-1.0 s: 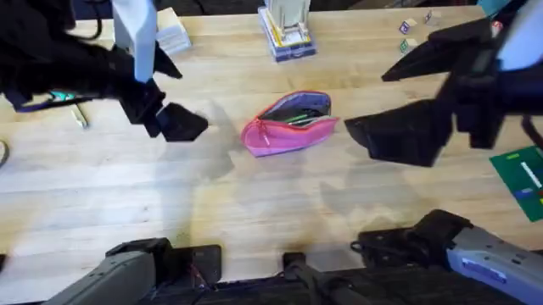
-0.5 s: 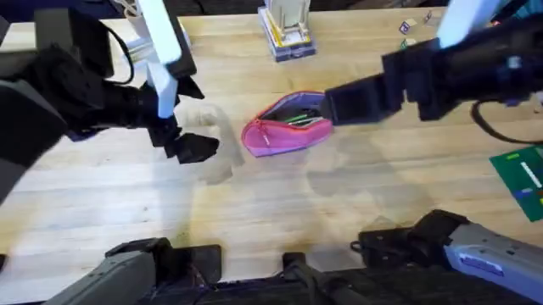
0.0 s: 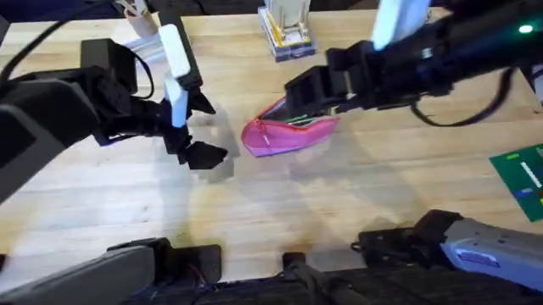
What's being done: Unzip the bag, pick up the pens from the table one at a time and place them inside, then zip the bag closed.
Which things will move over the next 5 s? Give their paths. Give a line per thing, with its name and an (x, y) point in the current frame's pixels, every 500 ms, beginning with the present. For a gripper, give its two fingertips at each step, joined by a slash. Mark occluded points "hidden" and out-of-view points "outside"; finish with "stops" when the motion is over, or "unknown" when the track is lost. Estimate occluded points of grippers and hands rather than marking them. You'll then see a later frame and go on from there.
robot's right gripper: (291, 110)/(334, 107) (252, 136)/(297, 128) (237, 127)/(282, 125) (246, 141)/(288, 140) (263, 136)/(306, 131) (248, 144)/(290, 131) (242, 139)/(281, 128) (247, 130)/(268, 125) (254, 126)/(264, 124) (259, 122)/(259, 122) (258, 116)/(258, 116)

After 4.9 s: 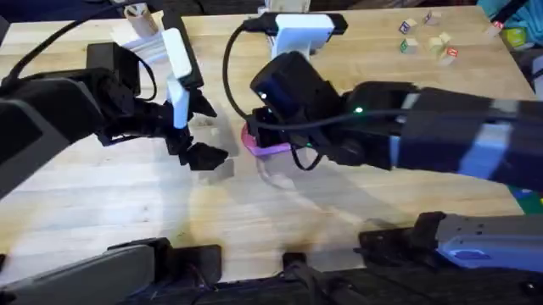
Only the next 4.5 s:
robot's left gripper: (218, 113)/(230, 147) (230, 99)/(241, 136) (250, 103)/(257, 139) (259, 112)/(262, 132) (260, 122)/(260, 122) (260, 121)/(260, 122) (261, 122)/(261, 122) stops
robot's right gripper: (258, 120)/(259, 120) (258, 115)/(258, 115) (258, 115)/(258, 115) (258, 115)/(258, 115) (260, 113)/(260, 113) (300, 97)/(300, 97) (342, 93)/(342, 93) (350, 111)/(351, 111) (354, 102)/(356, 102) (365, 77)/(408, 83)

